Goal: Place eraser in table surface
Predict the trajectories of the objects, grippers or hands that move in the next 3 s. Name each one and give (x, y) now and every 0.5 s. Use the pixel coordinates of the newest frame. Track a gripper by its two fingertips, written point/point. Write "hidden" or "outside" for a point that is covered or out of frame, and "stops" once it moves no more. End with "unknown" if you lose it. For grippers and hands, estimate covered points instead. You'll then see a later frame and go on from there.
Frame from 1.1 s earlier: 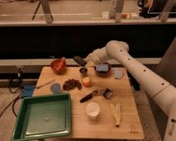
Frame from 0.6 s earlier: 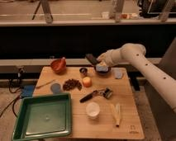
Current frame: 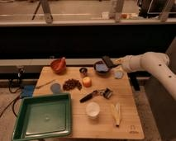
black eraser: (109, 62) (119, 70) (120, 75) (121, 79) (121, 82) (123, 84) (123, 85)
robot's right gripper: (114, 66)/(114, 65) (124, 73)/(125, 72) (125, 78)/(125, 77) (126, 81)/(126, 80) (126, 84)/(126, 82) (129, 91)/(128, 79) (129, 93)/(128, 78)

